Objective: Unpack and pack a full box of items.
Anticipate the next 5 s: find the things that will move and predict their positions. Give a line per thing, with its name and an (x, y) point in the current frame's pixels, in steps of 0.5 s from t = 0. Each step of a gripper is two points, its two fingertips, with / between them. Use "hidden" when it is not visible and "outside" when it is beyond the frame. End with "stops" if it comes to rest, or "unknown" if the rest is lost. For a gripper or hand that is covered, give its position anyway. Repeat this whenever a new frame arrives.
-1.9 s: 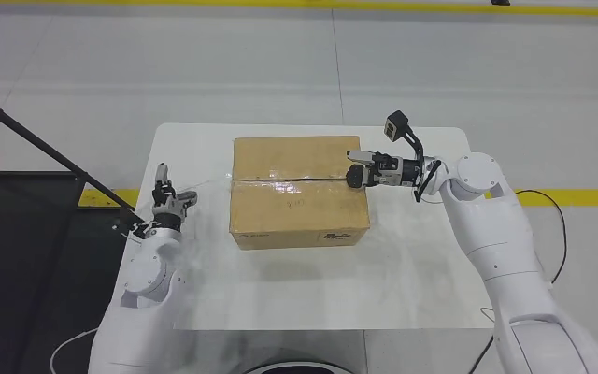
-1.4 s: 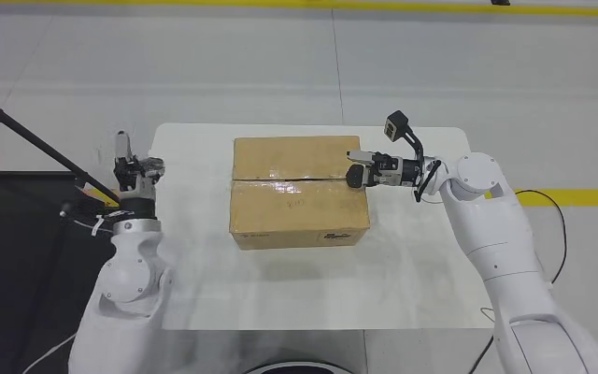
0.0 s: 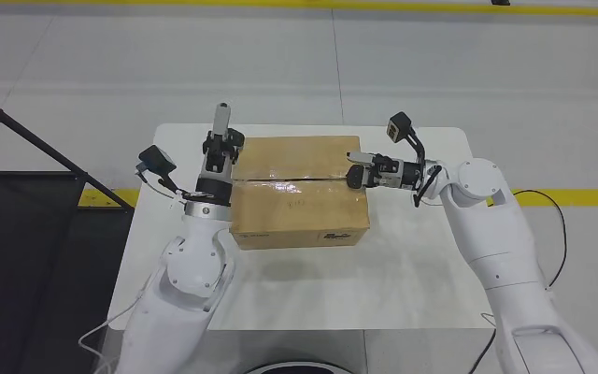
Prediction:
robot's left gripper: (228, 133)/(222, 106) (237, 134)/(233, 106) (188, 128)/(163, 102) (155, 151)/(122, 127) (163, 161)/(132, 138) (158, 166)/(126, 142) (164, 171)/(132, 148) (171, 169)/(142, 146) (171, 170)/(143, 146) (165, 172)/(133, 149) (166, 171)/(134, 147)
robot's right gripper: (349, 153)/(348, 176) (333, 162)/(344, 176) (310, 171)/(345, 160) (299, 178)/(351, 160) (293, 173)/(330, 168) (281, 167)/(311, 161) (269, 169)/(297, 160) (301, 180)/(316, 163) (290, 170)/(343, 150) (288, 172)/(351, 147) (282, 184)/(348, 156)

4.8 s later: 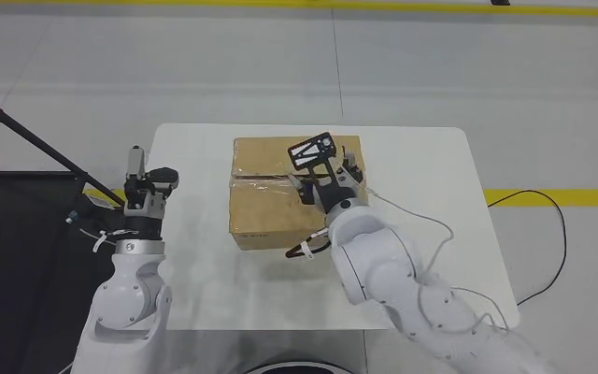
robot's left gripper: (165, 172)/(133, 148) (168, 170)/(136, 146) (170, 168)/(139, 143) (176, 166)/(143, 141) (201, 171)/(175, 146) (195, 174)/(167, 149) (195, 174)/(162, 149) (229, 176)/(208, 147) (250, 177)/(232, 142) (250, 181)/(236, 145) (250, 182)/(237, 147)
robot's right gripper: (286, 178)/(350, 151) (287, 189)/(351, 163) (307, 181)/(374, 164) (306, 183)/(373, 166) (302, 183)/(356, 164) (300, 184)/(337, 167) (299, 183)/(327, 169) (309, 175)/(316, 171) (311, 172)/(311, 172) (309, 168)/(310, 168) (308, 163)/(309, 163)

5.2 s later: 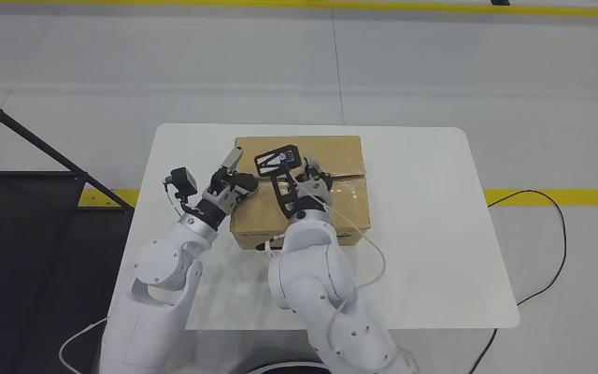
robot's right gripper: (308, 161)/(309, 161) (308, 152)/(309, 152) (314, 147)/(315, 147) (320, 150)/(320, 150) (322, 153)/(323, 153) (316, 164)/(344, 156) (315, 174)/(339, 164) (311, 177)/(334, 166) (305, 170)/(326, 159) (305, 169)/(324, 157) (303, 157)/(323, 146)

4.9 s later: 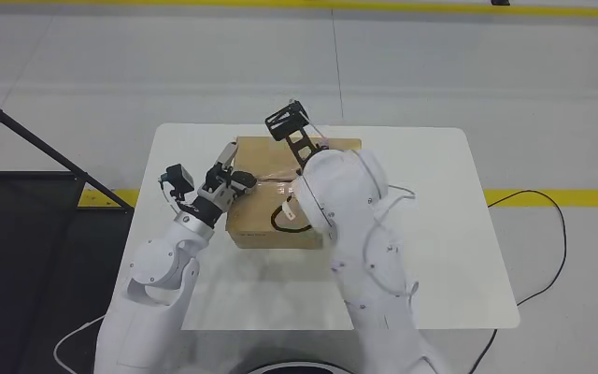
robot's left gripper: (248, 178)/(231, 142) (241, 176)/(221, 142) (232, 174)/(209, 140) (227, 175)/(204, 140) (230, 177)/(209, 142) (230, 177)/(209, 142) (232, 177)/(211, 142) (232, 178)/(212, 143) (238, 175)/(219, 140) (257, 173)/(245, 135) (256, 177)/(245, 139)
robot's right gripper: (305, 163)/(325, 151) (294, 145)/(313, 134) (285, 138)/(312, 122) (272, 149)/(311, 127) (272, 157)/(321, 124) (290, 157)/(327, 131) (299, 164)/(319, 147) (308, 169)/(316, 161) (313, 168)/(313, 168) (315, 166)/(315, 166) (317, 150)/(318, 150)

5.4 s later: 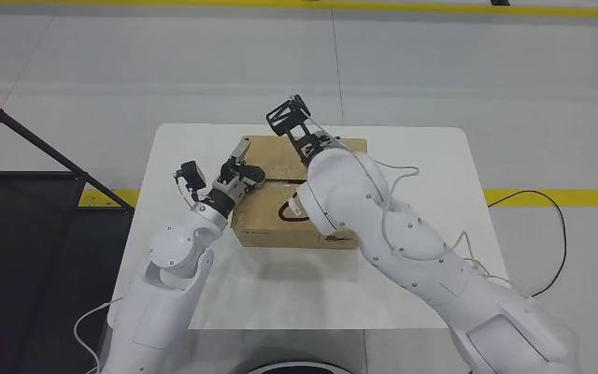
brown cardboard box: (303, 193) (302, 192) (302, 192) (308, 191) (315, 189) stops
clear tape strip: (303, 178) (302, 176) (302, 176) (308, 175) (316, 173) (318, 175) stops
robot's left gripper: (256, 178)/(245, 141) (254, 179)/(242, 141) (254, 180)/(244, 143) (251, 175)/(236, 138) (241, 165)/(220, 127) (240, 160)/(216, 121) (269, 166)/(258, 127) (270, 169)/(260, 130) (273, 173)/(263, 135) (274, 174)/(264, 136) (270, 167)/(256, 129)
robot's right gripper: (317, 142)/(318, 142) (319, 127)/(319, 127) (331, 120)/(331, 120) (336, 124)/(336, 124) (347, 138)/(348, 137) (349, 157)/(350, 157) (352, 168)/(353, 168) (339, 177)/(374, 163) (335, 150)/(335, 150) (320, 149)/(321, 149) (331, 172)/(332, 172)

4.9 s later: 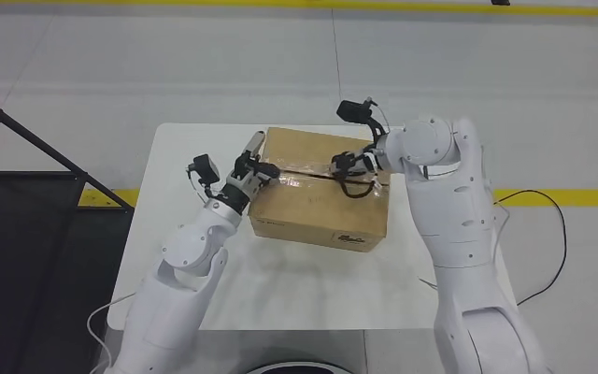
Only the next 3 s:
robot's left gripper: (271, 169)/(259, 131) (257, 163)/(240, 125) (238, 167)/(225, 132) (252, 185)/(248, 152) (253, 183)/(247, 150) (246, 180)/(238, 146) (240, 172)/(229, 137)
robot's right gripper: (329, 168)/(330, 168) (336, 174)/(336, 174) (330, 161)/(331, 161) (288, 153)/(288, 153) (297, 164)/(298, 164) (318, 171)/(319, 171) (339, 171)/(339, 171)

